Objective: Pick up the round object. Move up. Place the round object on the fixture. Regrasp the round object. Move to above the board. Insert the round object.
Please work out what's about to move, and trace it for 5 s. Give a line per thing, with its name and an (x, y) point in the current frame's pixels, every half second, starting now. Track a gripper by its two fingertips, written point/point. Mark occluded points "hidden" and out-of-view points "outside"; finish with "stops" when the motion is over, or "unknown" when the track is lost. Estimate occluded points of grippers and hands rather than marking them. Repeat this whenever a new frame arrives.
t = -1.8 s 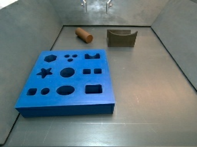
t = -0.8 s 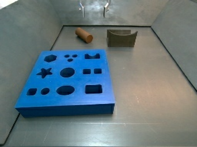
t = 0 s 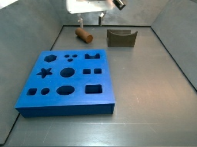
brown cylinder: (84, 35) (84, 35) (84, 35) (81, 36) (81, 35) (80, 34) (80, 31) (80, 23) (79, 13) (78, 3) hidden
gripper: (100, 26)/(84, 28) (95, 27)/(79, 30) (90, 32)/(75, 35) (85, 38)/(78, 39) (84, 38)/(77, 40) (83, 37)/(76, 39) (83, 32)/(76, 33) (83, 25)/(76, 27) (82, 17)/(75, 18) (81, 5)/(73, 6) outside

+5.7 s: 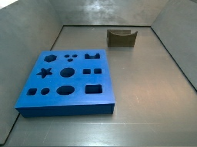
brown cylinder: hidden hidden hidden hidden (119, 0) (122, 3) (122, 15) (122, 26) (121, 31) stops
gripper: outside outside outside (119, 1)/(110, 2) (125, 2)/(116, 2) (128, 4)/(119, 4) (126, 20)/(118, 20) (125, 32)/(118, 32) (130, 34)/(113, 34) (133, 23)/(115, 23) (136, 11)/(116, 11)

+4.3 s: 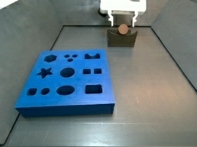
gripper: (132, 28)/(114, 28) (135, 15)/(116, 15) (139, 6)/(118, 4) (142, 1)/outside (141, 2)/outside (140, 2)/outside (140, 2)/outside (139, 1)/outside (139, 0)/outside outside outside

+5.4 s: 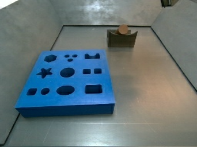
brown cylinder: (121, 32) (121, 32) (121, 32) hidden hidden hidden (122, 12) (121, 6) (120, 0) hidden hidden
gripper: outside outside (132, 15)/(112, 15) (130, 27)/(112, 27) (130, 32)/(113, 33) (124, 34)/(117, 35) (126, 21)/(118, 21) (127, 3)/(119, 3) outside outside outside

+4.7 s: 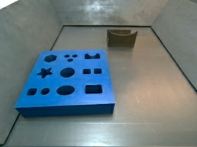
brown cylinder: hidden hidden (109, 1) (102, 15) (98, 22) (97, 24) (98, 24) (96, 27) (84, 39) (77, 46) (66, 49)
gripper: outside outside outside (109, 19)/(95, 18) (107, 24)/(91, 23) (106, 25)/(90, 24) (107, 25)/(92, 23) (102, 31)/(87, 29) (91, 42)/(77, 40) (85, 48)/(71, 45) (74, 50)/(60, 47)

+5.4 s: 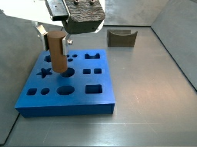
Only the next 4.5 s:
brown cylinder: (58, 52) (62, 56) (64, 58) (62, 56) (61, 56) (63, 57) (67, 59) (70, 62) (74, 65) (66, 70)
blue board with shaped holes: (67, 80) (67, 80) (67, 80) (67, 80) (67, 80) (67, 80) (69, 80) (71, 80) (74, 79) (69, 83)
gripper: (65, 53)/(51, 50) (68, 58)/(55, 55) (72, 59)/(58, 56) (70, 58)/(57, 56) (69, 55)/(55, 53) (71, 59)/(57, 57) (74, 60)/(61, 58) (77, 65)/(64, 63) (81, 67)/(68, 64) (74, 74)/(61, 72)

